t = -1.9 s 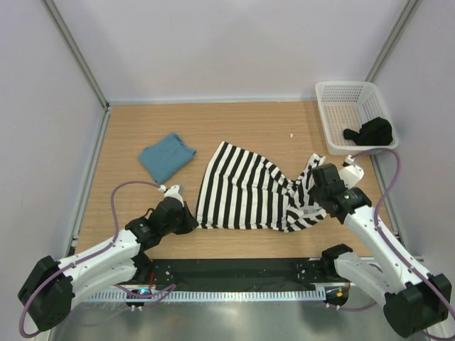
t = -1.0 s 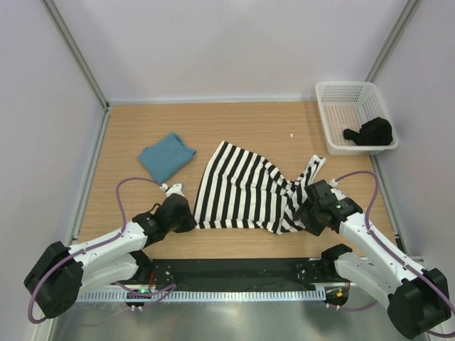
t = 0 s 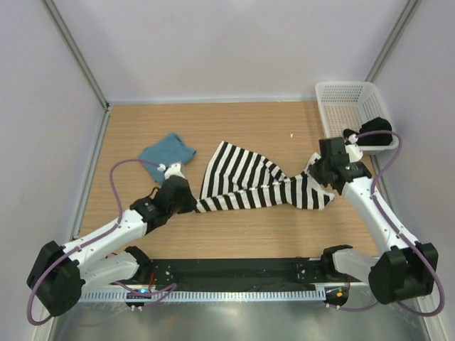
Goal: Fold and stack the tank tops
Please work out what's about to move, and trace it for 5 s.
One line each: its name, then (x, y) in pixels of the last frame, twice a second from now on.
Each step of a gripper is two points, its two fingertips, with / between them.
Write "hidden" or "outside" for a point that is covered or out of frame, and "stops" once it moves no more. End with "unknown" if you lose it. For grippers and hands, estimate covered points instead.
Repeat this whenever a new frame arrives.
black and white striped tank top: (256, 181) (256, 144) (246, 128) (262, 184) (256, 192) (252, 173) stops
folded blue tank top: (166, 157) (166, 157) (166, 157) (166, 157) (166, 157) (166, 157) (166, 157) (162, 156) (143, 152) (132, 150) (132, 150)
robot's left gripper: (195, 201)/(195, 201) (188, 104)/(188, 103) (139, 109)/(140, 109) (159, 110)/(159, 110) (192, 148)/(192, 148) (185, 132)/(202, 123) (194, 154)/(198, 152) (182, 161)/(183, 161) (157, 148)/(160, 144) (178, 175)/(190, 169) (182, 189)/(196, 184)
robot's right gripper: (312, 173)/(312, 173) (328, 94)/(328, 94) (360, 99)/(360, 99) (345, 101)/(345, 101) (302, 144)/(302, 145) (298, 116)/(310, 127) (297, 138)/(308, 146) (297, 145)/(307, 152) (300, 154)/(313, 162) (305, 176)/(315, 183) (305, 176)/(315, 183)

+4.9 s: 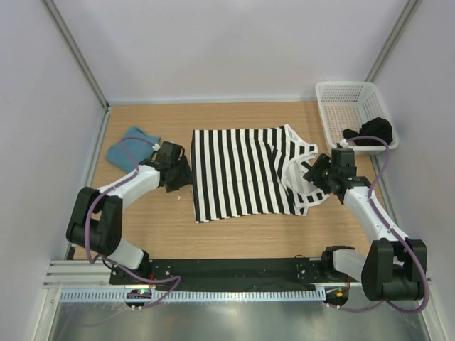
black and white striped tank top: (252, 173) (252, 173) (249, 173) (227, 175) (227, 175) (229, 174) (234, 171) stops
robot's left gripper: (180, 188)/(193, 182) (192, 187)/(201, 184) (196, 184)/(196, 184) (165, 184)/(173, 180) (165, 183)/(178, 177) (180, 197)/(193, 193) (185, 189)/(197, 186) (186, 189)/(198, 186) (186, 189)/(199, 185) (173, 159)/(188, 153) (171, 162)/(185, 156)
robot's right gripper: (305, 176)/(315, 183) (305, 176)/(315, 183) (305, 177)/(315, 183) (296, 171)/(305, 177) (287, 162)/(293, 165) (294, 159)/(295, 159) (308, 154)/(310, 155) (306, 137)/(314, 142) (304, 151)/(312, 156) (297, 163)/(305, 167) (300, 160)/(300, 160)

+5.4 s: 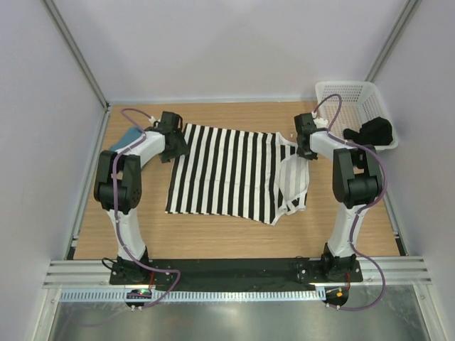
robot's left gripper: (171, 160)/(185, 155) (170, 164)/(184, 158) (169, 167)/(182, 161) (175, 183)/(189, 177) (177, 190)/(191, 185) (178, 189)/(191, 185) (179, 193)/(193, 188) (180, 192)/(193, 188) (172, 191)/(185, 186) (169, 206)/(182, 199) (169, 211)/(182, 204)
robot's right gripper: (309, 158)/(309, 158) (313, 157)/(322, 160) (310, 168)/(321, 172) (300, 195)/(310, 199) (296, 198)/(305, 202) (302, 202)/(302, 202) (321, 200)/(321, 200) (323, 200)/(334, 210) (301, 193)/(309, 197) (286, 205)/(294, 208) (301, 204)/(308, 207)

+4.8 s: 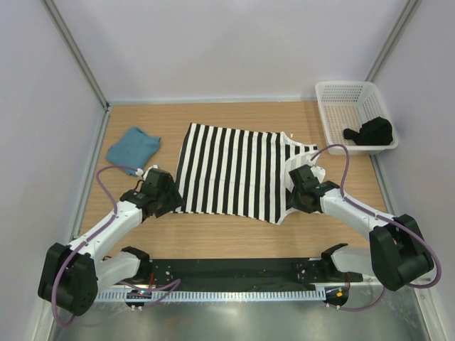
black and white striped tank top: (243, 173) (246, 174) (248, 175) (248, 175) (248, 175) (248, 175) (249, 175) (250, 175) (250, 171) (251, 167) (251, 164)
robot's left gripper: (169, 209)/(183, 202) (170, 213)/(182, 204) (172, 217)/(182, 208) (174, 219)/(183, 212) (175, 220)/(183, 213) (176, 219)/(183, 213) (181, 214)/(184, 212) (186, 209)/(186, 209) (185, 201)/(185, 201) (183, 191)/(183, 191) (183, 181)/(184, 181)
robot's right gripper: (292, 204)/(300, 207) (309, 202)/(315, 206) (306, 197)/(316, 203) (286, 216)/(297, 219) (283, 225)/(292, 227) (287, 224)/(287, 224) (285, 222)/(285, 222) (286, 216)/(286, 216) (282, 204)/(282, 204) (288, 187)/(288, 187) (287, 182)/(287, 182)

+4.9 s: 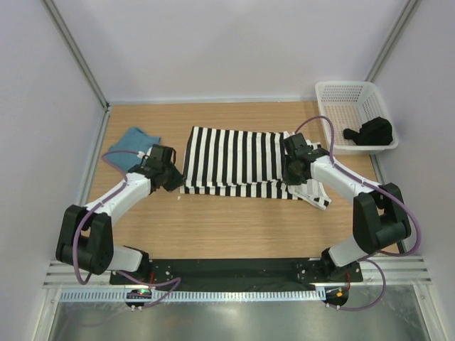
robot's left gripper: (183, 182)/(184, 182) (182, 177)/(182, 177) (183, 172)/(183, 172) (184, 172)/(184, 172) (184, 168)/(184, 168) (179, 169)/(187, 161) (178, 170)/(188, 162) (186, 179)/(196, 172) (186, 181)/(196, 175) (186, 182)/(196, 176) (178, 185)/(187, 180)
robot's right gripper: (288, 183)/(288, 183) (286, 176)/(286, 176) (287, 175)/(287, 175) (286, 175)/(286, 175) (286, 172)/(286, 172) (283, 166)/(295, 168) (294, 187)/(304, 190) (299, 204)/(308, 207) (312, 188)/(321, 191) (324, 177)/(332, 181) (308, 184)/(315, 189)

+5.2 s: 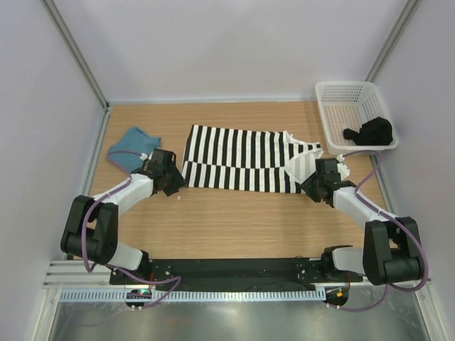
black and white striped tank top: (251, 161) (251, 161) (251, 161) (250, 162) (248, 174) (248, 184) stops
robot's left gripper: (179, 189)/(186, 184) (183, 189)/(189, 183) (183, 186)/(187, 182) (182, 184)/(182, 184) (179, 201)/(179, 201) (165, 223)/(179, 209) (171, 185)/(189, 173) (174, 159)/(189, 150) (172, 157)/(187, 149) (173, 153)/(188, 146) (181, 151)/(187, 148)
robot's right gripper: (302, 187)/(307, 192) (299, 185)/(305, 192) (306, 184)/(312, 194) (310, 193)/(311, 193) (314, 200)/(314, 200) (315, 207)/(323, 216) (298, 166)/(306, 170) (281, 152)/(290, 154) (280, 150)/(281, 150) stops

